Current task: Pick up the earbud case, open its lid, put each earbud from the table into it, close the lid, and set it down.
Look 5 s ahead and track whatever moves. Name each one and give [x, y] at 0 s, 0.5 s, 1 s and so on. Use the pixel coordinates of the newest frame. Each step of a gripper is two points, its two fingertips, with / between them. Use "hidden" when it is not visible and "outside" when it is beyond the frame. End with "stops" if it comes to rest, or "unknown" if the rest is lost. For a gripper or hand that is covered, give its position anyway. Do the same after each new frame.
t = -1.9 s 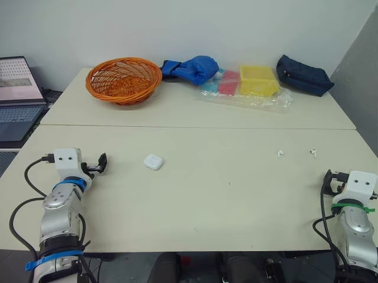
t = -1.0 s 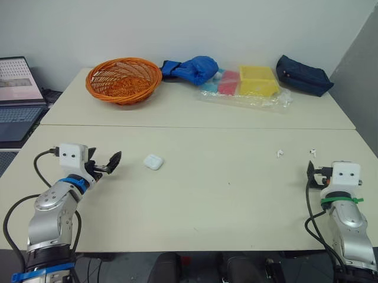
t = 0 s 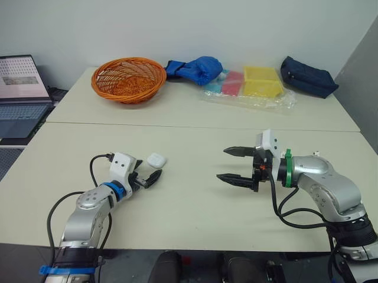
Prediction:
white earbud case: [157, 160] [157, 160] [166, 149] [187, 140] [198, 138] [201, 137] [202, 138] [208, 137] [204, 143] stops
left gripper: [143, 160]/[162, 169] [147, 157]/[164, 166] [161, 143]/[173, 156] [186, 129]/[190, 150] [200, 127]/[198, 150] [202, 126]/[199, 149] [200, 125]/[198, 149] [196, 114]/[192, 146] [198, 136]/[194, 147] [203, 137]/[200, 149] [203, 136]/[201, 146]
right gripper: [216, 176]/[223, 151] [216, 174]/[222, 149] [216, 167]/[224, 145] [210, 154]/[221, 139] [192, 148]/[204, 137] [189, 145]/[202, 136] [193, 143]/[202, 137] [201, 143]/[207, 136] [198, 150]/[207, 140] stops

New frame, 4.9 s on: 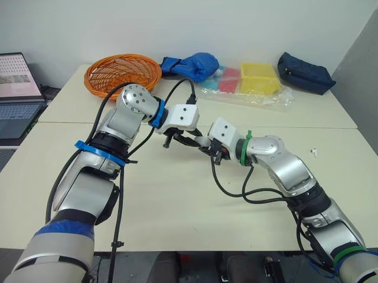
white earbud case: [204, 142] [204, 142] [204, 142] [206, 136] [206, 137] [207, 139] [200, 133] [193, 127] [188, 121] [188, 117] [190, 121]
white earbud: hidden hidden hidden [281, 152] [279, 153] hidden hidden hidden hidden hidden [269, 173]
left gripper: [203, 136]/[201, 146] [203, 135]/[202, 145] [201, 135]/[201, 146] [200, 133]/[204, 141] [199, 136]/[204, 143] [201, 137]/[207, 145] [195, 132]/[201, 140] [189, 128]/[195, 134] [184, 124]/[191, 129] [183, 120]/[191, 126] [185, 123]/[193, 128]
right gripper: [198, 148]/[207, 140] [197, 153]/[208, 135] [203, 153]/[212, 128] [219, 134]/[233, 109] [211, 144]/[222, 117] [210, 141]/[221, 114] [232, 144]/[246, 125] [254, 147]/[271, 136] [273, 150]/[290, 146] [276, 153]/[284, 150] [269, 167]/[273, 163]

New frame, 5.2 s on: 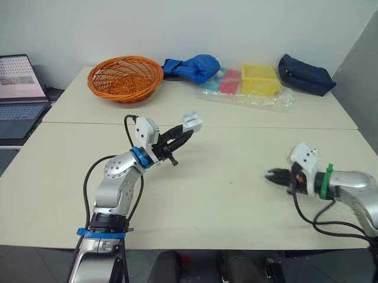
white earbud case: [191, 123] [194, 130] [195, 131] [196, 132] [197, 134] [197, 135] [197, 136] [198, 137] [200, 123] [201, 118] [201, 118]
white earbud: [269, 173] [316, 199] [341, 209] [347, 217] [346, 217] [345, 216] [336, 210] [294, 185] [222, 113] [202, 107] [199, 110]
white earbud: [315, 153] [318, 154] [320, 156] [322, 157] [322, 157] [320, 156] [320, 156] hidden [322, 154] [318, 153] [317, 153]
left gripper: [186, 124]/[194, 130] [189, 133]/[197, 139] [190, 134]/[197, 140] [191, 135]/[198, 140] [192, 137]/[200, 143] [192, 137]/[200, 143] [192, 139]/[199, 144] [192, 139]/[200, 144] [195, 126]/[203, 132] [197, 121]/[206, 127] [197, 120]/[206, 126]
right gripper: [265, 176]/[268, 171] [311, 203]/[311, 196] [335, 213]/[334, 206] [344, 222]/[343, 205] [348, 225]/[347, 207] [344, 225]/[344, 208] [334, 219]/[334, 203] [291, 189]/[292, 181] [218, 115]/[223, 111] [198, 108]/[205, 104] [194, 112]/[202, 107]

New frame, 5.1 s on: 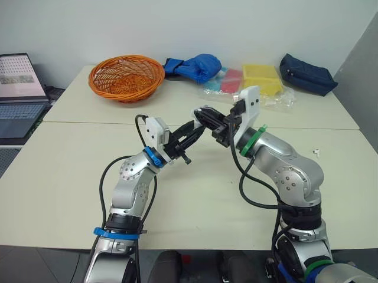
white earbud case: [201, 118] [203, 118] [202, 120] [202, 121] [202, 122] [201, 122] [200, 122] [200, 125] [200, 128] [200, 131] [200, 132]
white earbud: [198, 110] hidden hidden hidden [199, 124] [198, 123] [197, 123] [197, 125] [197, 129] [197, 133] [197, 134]
white earbud: [317, 153] [317, 153] hidden hidden hidden hidden [302, 163] [312, 174] [328, 191] [344, 208] [349, 214]
left gripper: [197, 120]/[206, 126] [198, 121]/[206, 127] [197, 123]/[205, 128] [197, 124]/[205, 130] [196, 125]/[204, 131] [195, 125]/[203, 131] [194, 125]/[202, 131] [194, 128]/[202, 133] [194, 131]/[202, 137] [194, 134]/[202, 140] [194, 135]/[202, 141]
right gripper: [194, 112]/[201, 107] [191, 117]/[207, 107] [232, 127]/[247, 121] [273, 138]/[287, 135] [306, 148]/[319, 147] [308, 153]/[316, 150] [302, 161]/[308, 157] [308, 177]/[312, 171] [325, 195]/[327, 188] [342, 213]/[341, 204] [347, 220]/[344, 205]

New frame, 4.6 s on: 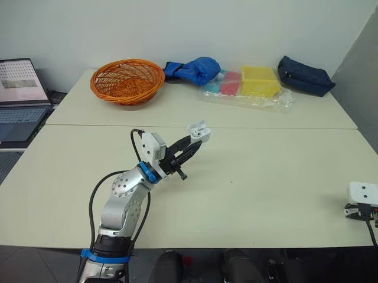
right gripper: [346, 216]/[344, 208] [347, 220]/[344, 205] [345, 217]/[345, 204] [343, 213]/[345, 204] [341, 209]/[339, 197] [353, 217]/[338, 197] [356, 220]/[339, 203] [353, 215]/[343, 207] [351, 214]/[342, 208] [335, 212]/[338, 206] [346, 217]/[344, 199]

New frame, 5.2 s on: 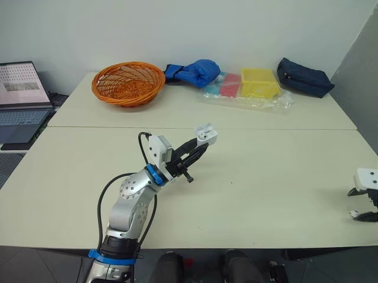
white earbud: [354, 213] [353, 212] [352, 211] [338, 203] [333, 199] [329, 197] [329, 198] [327, 197] [326, 198] stops
right gripper: [353, 219]/[347, 195] [351, 217]/[348, 200] [350, 215]/[349, 204] [336, 206]/[337, 199] [330, 205]/[333, 195] [329, 199]/[333, 190] [335, 189]/[338, 186] [331, 193]/[334, 190] [329, 196]/[331, 193] [329, 197]/[331, 193] [326, 199]/[330, 193]

